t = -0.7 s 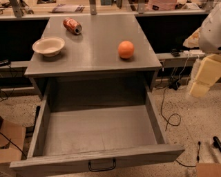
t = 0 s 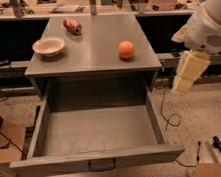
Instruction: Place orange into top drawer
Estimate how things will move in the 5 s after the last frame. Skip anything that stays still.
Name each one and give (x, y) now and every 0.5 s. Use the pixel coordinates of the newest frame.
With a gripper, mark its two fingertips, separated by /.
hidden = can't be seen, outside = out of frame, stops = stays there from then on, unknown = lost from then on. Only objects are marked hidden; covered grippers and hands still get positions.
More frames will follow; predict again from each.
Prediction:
orange: (126, 49) (126, 49) (126, 49) (126, 49) (126, 49) (126, 49) (126, 49) (126, 49) (124, 49) (120, 50) (114, 51)
robot gripper: (176, 93)/(172, 39) (161, 80)/(158, 34) (146, 67)/(143, 30) (143, 67)/(142, 32) (137, 69)/(140, 39) (132, 70)/(138, 44) (128, 68)/(134, 44) (125, 66)/(129, 43) (120, 62)/(124, 43) (115, 60)/(118, 44) (110, 62)/(111, 44)

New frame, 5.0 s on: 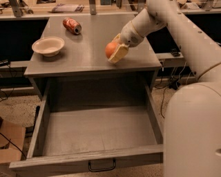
orange: (114, 51) (108, 64) (104, 69) (100, 71) (94, 83) (87, 103) (86, 120) (88, 128) (92, 126) (93, 126) (92, 128)
robot gripper: (110, 62)/(111, 44) (106, 74)/(105, 56) (103, 80)/(100, 61) (99, 83)/(96, 63) (94, 96)/(90, 74) (87, 117)/(84, 94) (85, 133)/(83, 112) (87, 140)/(85, 120) (90, 138)/(89, 118) (92, 137)/(91, 117) (92, 140)/(92, 115)

